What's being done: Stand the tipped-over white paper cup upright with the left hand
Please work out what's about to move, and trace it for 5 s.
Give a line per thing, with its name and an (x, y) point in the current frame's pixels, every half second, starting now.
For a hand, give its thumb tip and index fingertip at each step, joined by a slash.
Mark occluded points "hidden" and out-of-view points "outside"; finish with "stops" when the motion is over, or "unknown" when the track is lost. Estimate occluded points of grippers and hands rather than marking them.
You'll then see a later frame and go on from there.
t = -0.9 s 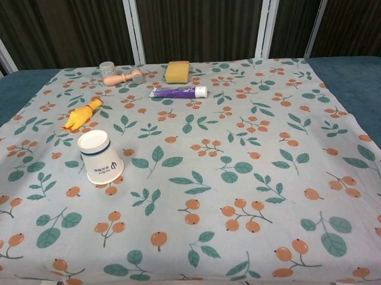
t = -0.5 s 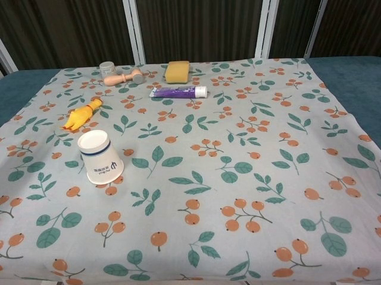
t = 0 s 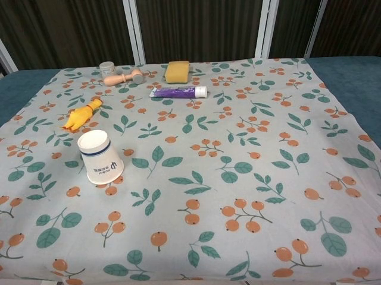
white paper cup: (101, 158) (101, 158) (101, 158) (99, 157) (101, 155) (112, 148) (114, 151) (116, 152) (121, 148) stops
left robot hand: outside (58, 156)/(101, 105) (78, 164)/(121, 127) (85, 160)/(115, 139) (93, 156)/(113, 144) (100, 145)/(117, 131) (98, 147)/(113, 133) (95, 158)/(113, 128) (104, 164)/(126, 117) (122, 161)/(146, 116) (128, 160)/(149, 124)

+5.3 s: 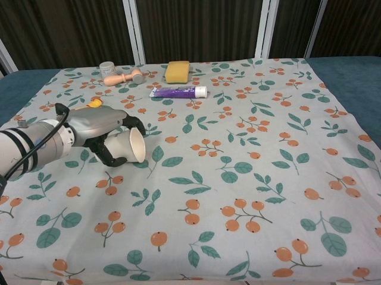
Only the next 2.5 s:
white paper cup: (121, 147) (129, 132) (115, 123) (106, 132) stops
left robot hand: (126, 160)/(145, 134) (136, 140)/(148, 121) (119, 120)/(121, 98) (109, 123)/(104, 95) (80, 120)/(77, 80) (22, 119)/(30, 62)

